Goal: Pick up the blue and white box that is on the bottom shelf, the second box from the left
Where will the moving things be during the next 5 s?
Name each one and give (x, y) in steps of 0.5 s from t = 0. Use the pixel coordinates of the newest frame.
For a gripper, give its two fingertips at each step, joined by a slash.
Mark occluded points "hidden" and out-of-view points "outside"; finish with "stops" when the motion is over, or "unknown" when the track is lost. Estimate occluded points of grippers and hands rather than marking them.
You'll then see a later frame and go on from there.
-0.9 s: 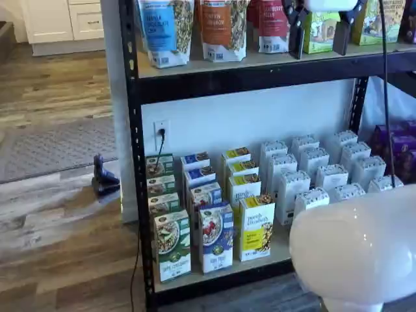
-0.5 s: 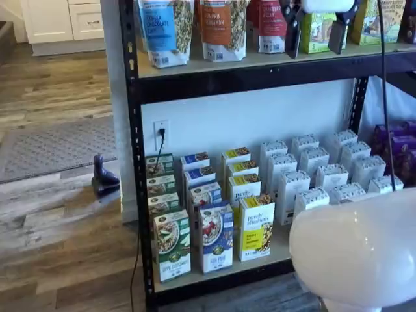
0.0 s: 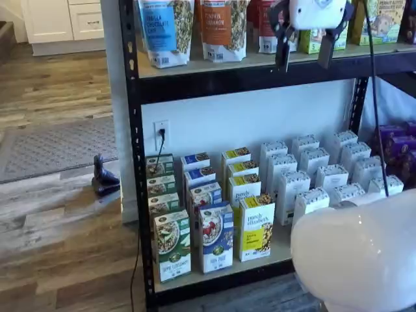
robot gripper: (283, 72)/(324, 68) (270, 102)/(311, 97) (265, 141)/(302, 137) (261, 175)/(296, 170) (254, 199)/(287, 194) (245, 218)/(277, 212) (237, 229)/(268, 224) (229, 237)/(260, 231) (222, 244)/(252, 239) (217, 243)/(246, 238) (211, 242)/(239, 236)

